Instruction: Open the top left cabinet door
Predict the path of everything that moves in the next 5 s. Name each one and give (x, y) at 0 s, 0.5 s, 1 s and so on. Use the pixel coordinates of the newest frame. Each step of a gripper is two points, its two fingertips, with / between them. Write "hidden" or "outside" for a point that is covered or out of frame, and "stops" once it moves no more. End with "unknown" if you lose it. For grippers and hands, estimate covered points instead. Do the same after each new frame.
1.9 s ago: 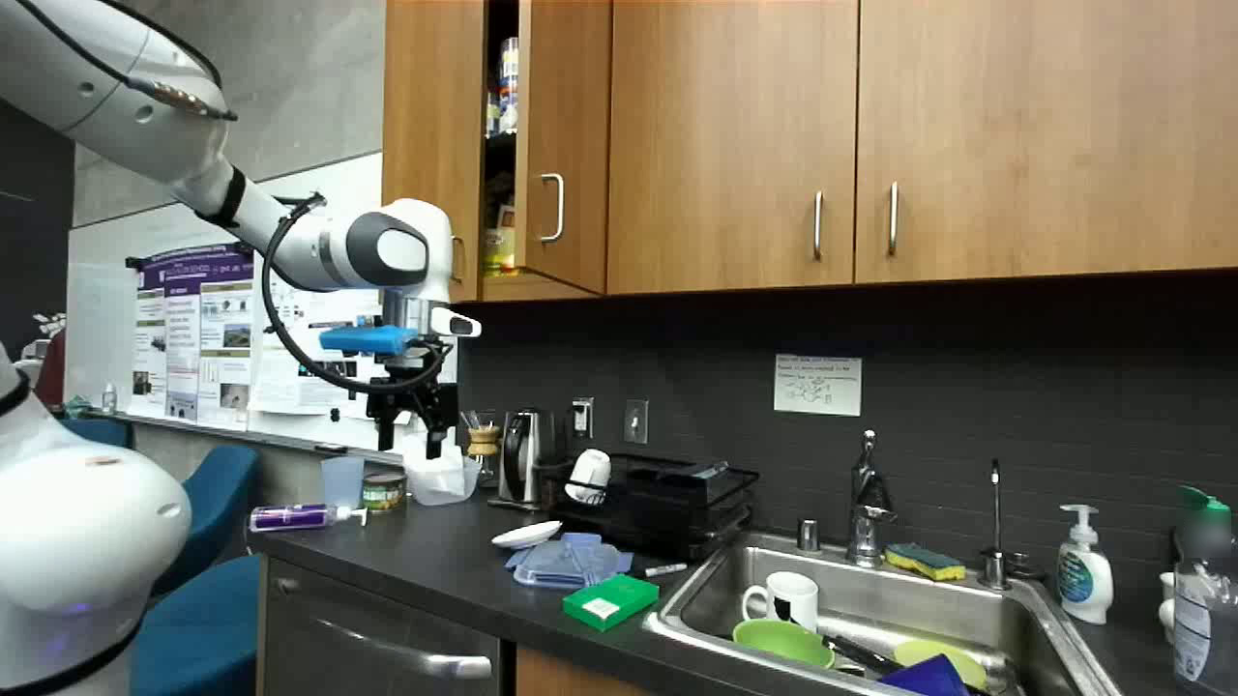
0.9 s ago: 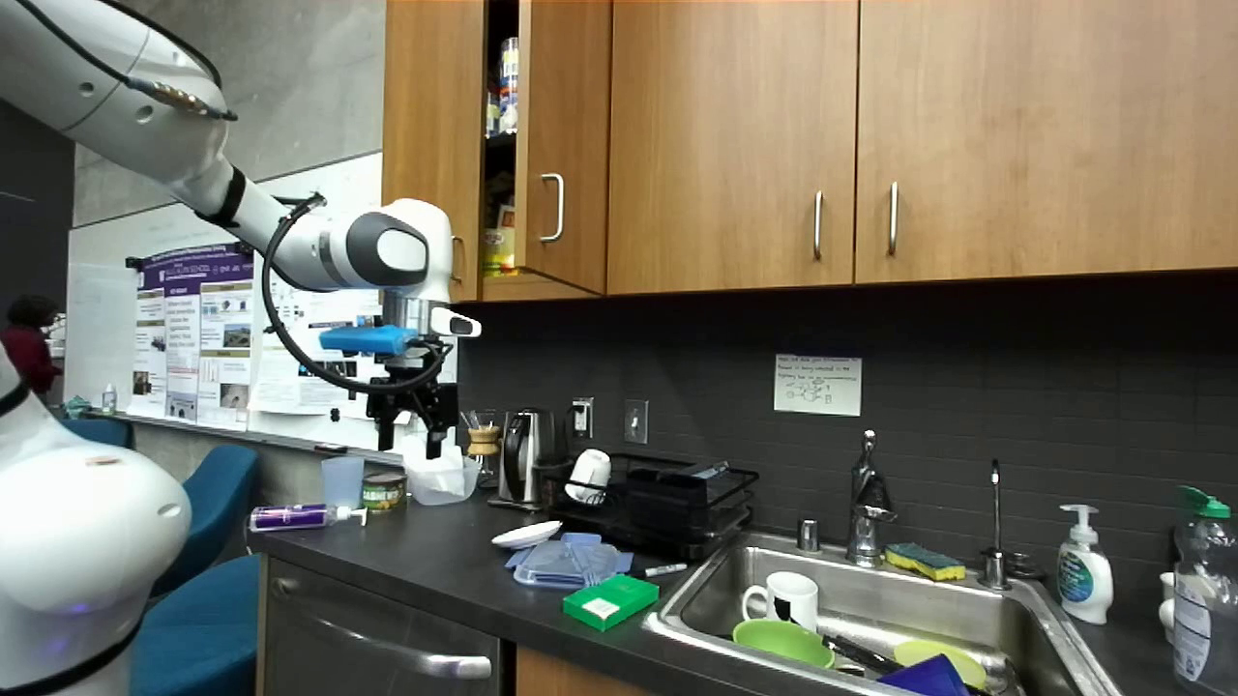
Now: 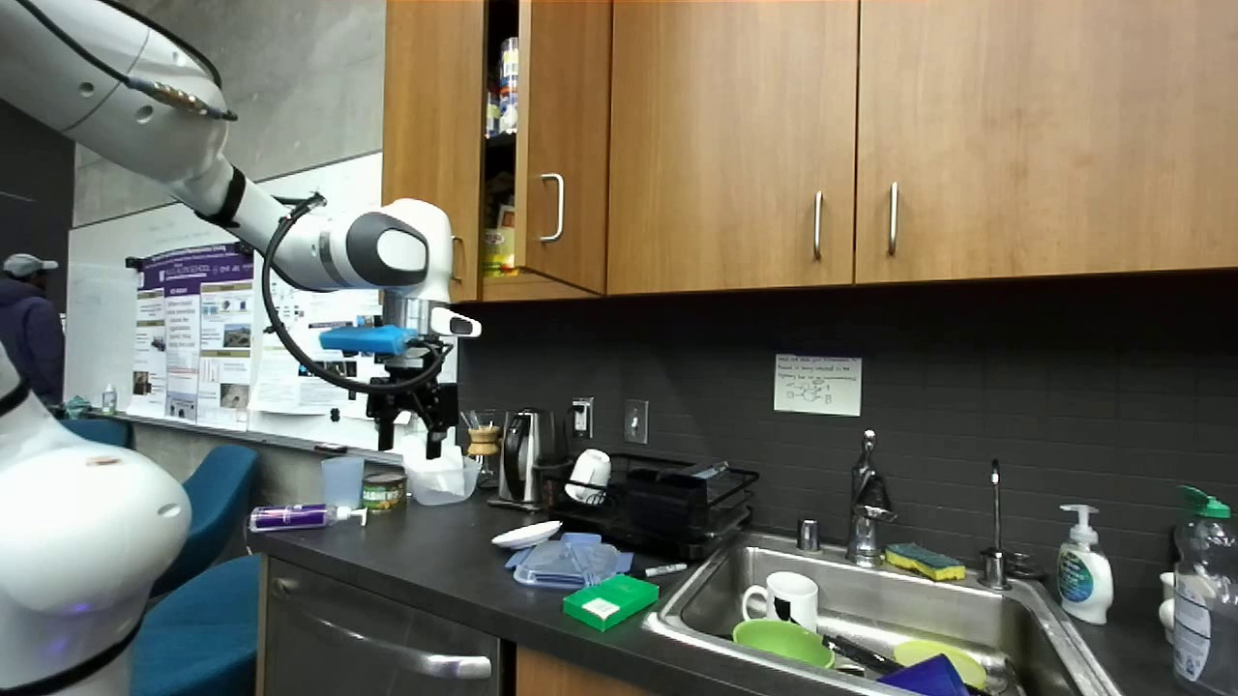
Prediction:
gripper: (432, 461)/(388, 453) (432, 461)/(388, 453) (432, 461)/(388, 453) (432, 461)/(388, 453) (432, 461)/(388, 453) (434, 459)/(390, 452) (437, 459)/(392, 459) (429, 438)/(384, 449) (424, 392)/(384, 405) (424, 388)/(384, 403) (418, 382)/(379, 396)

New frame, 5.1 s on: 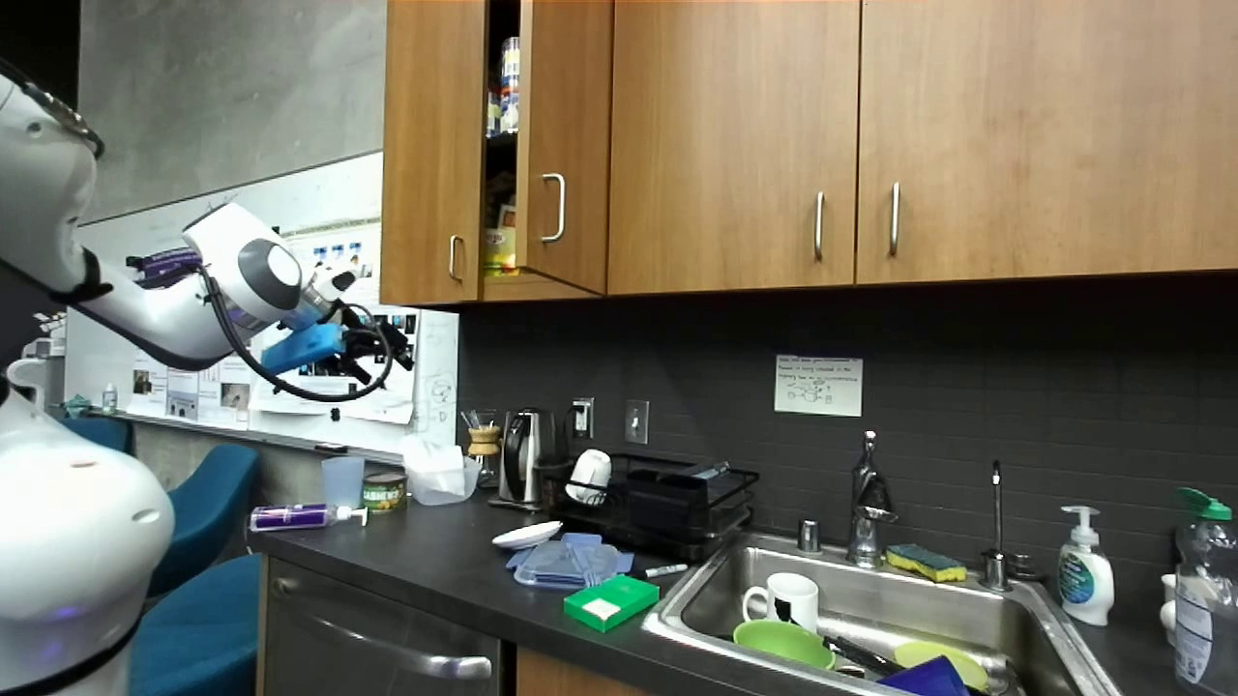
gripper: (411, 369)/(372, 382) (371, 298)/(334, 314) (342, 244)/(313, 269) (355, 226)/(331, 254) (350, 210)/(327, 239) (319, 182)/(300, 214) (300, 176)/(282, 212) (301, 179)/(282, 214) (300, 179)/(282, 214) (315, 188)/(300, 224) (343, 194)/(329, 229)

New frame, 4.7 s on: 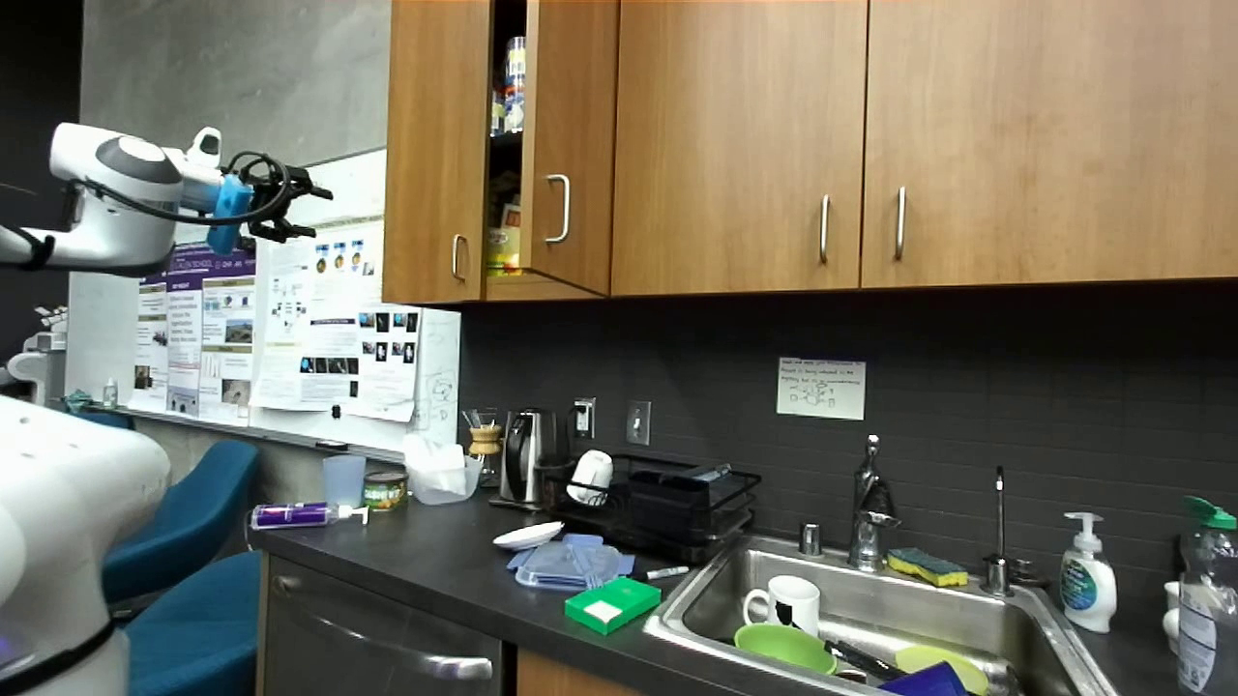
gripper: (334, 199)/(318, 234) (346, 180)/(333, 215) (366, 175)/(355, 210) (386, 179)/(376, 214) (395, 197)/(383, 229) (399, 204)/(385, 236) stops

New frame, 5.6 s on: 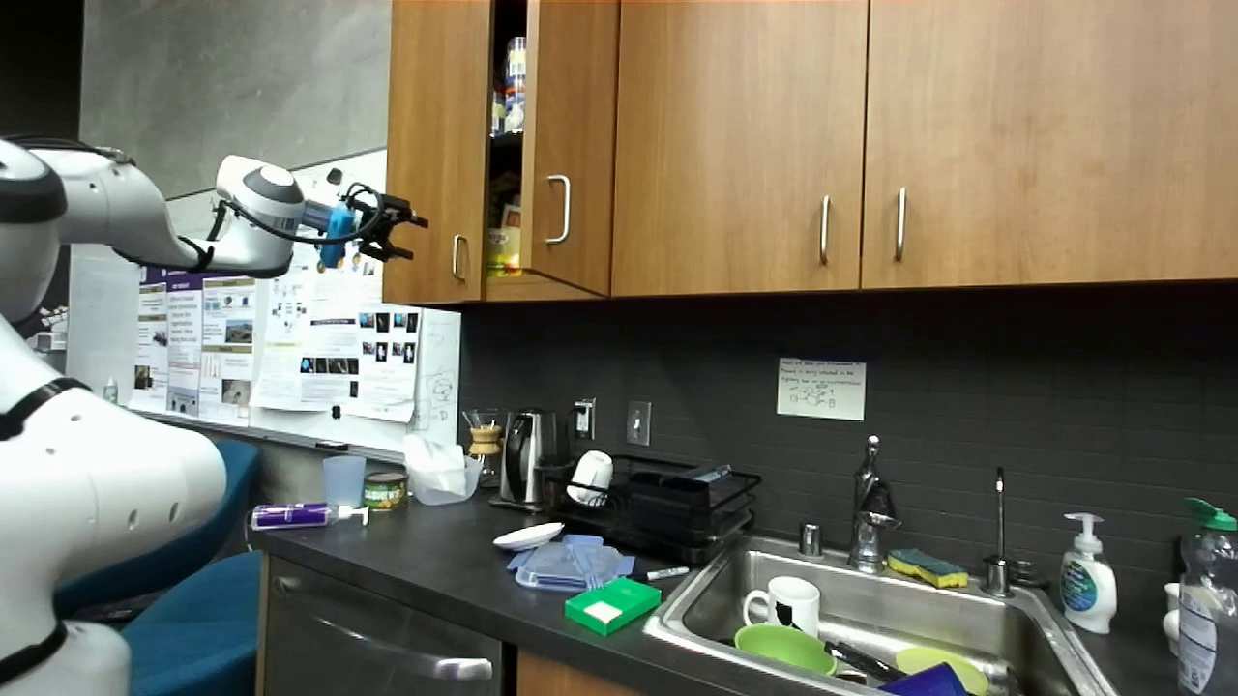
gripper: (427, 226)/(413, 255) (437, 230)/(422, 257) (453, 247)/(437, 272) (463, 249)/(447, 273) (461, 248)/(444, 271) (462, 255)/(450, 268) (452, 260)/(452, 261) (454, 257)/(450, 262) (462, 252)/(447, 265) (465, 256)/(457, 262) (461, 259)/(457, 262)

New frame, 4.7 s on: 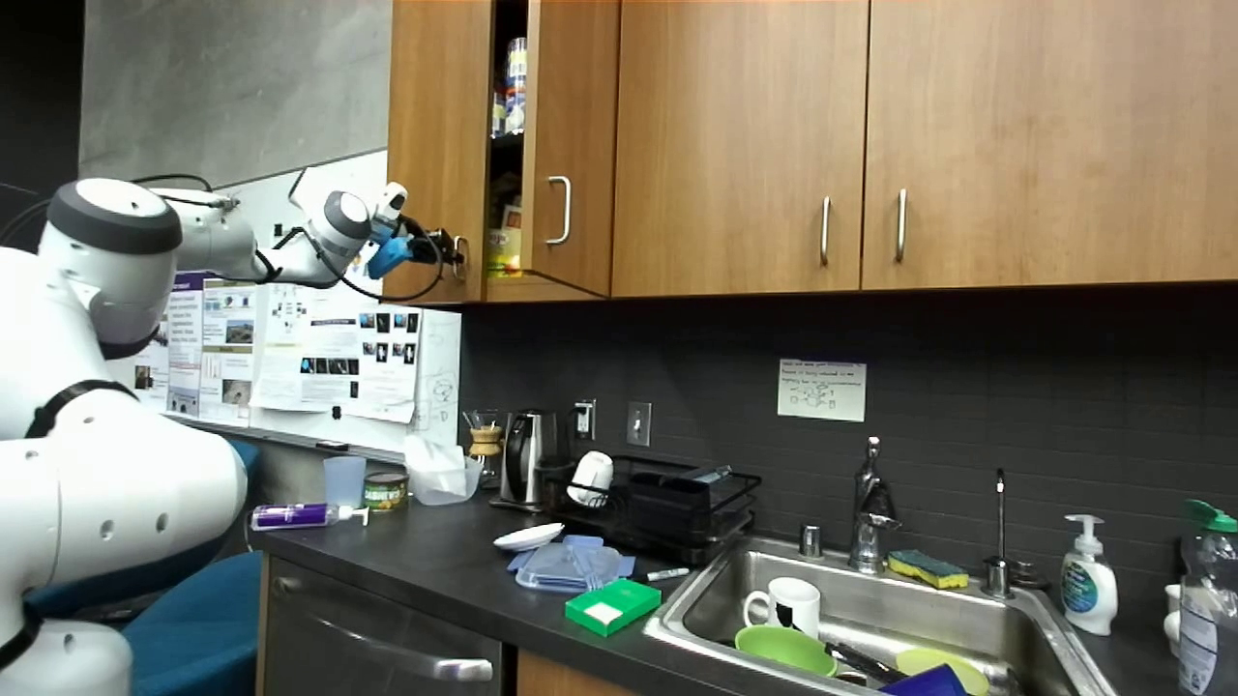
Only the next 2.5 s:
gripper: (462, 259)/(457, 262) (461, 259)/(457, 262) (457, 257)/(453, 259) (444, 254)/(440, 257) (433, 251)/(429, 254) (422, 248)/(417, 251)

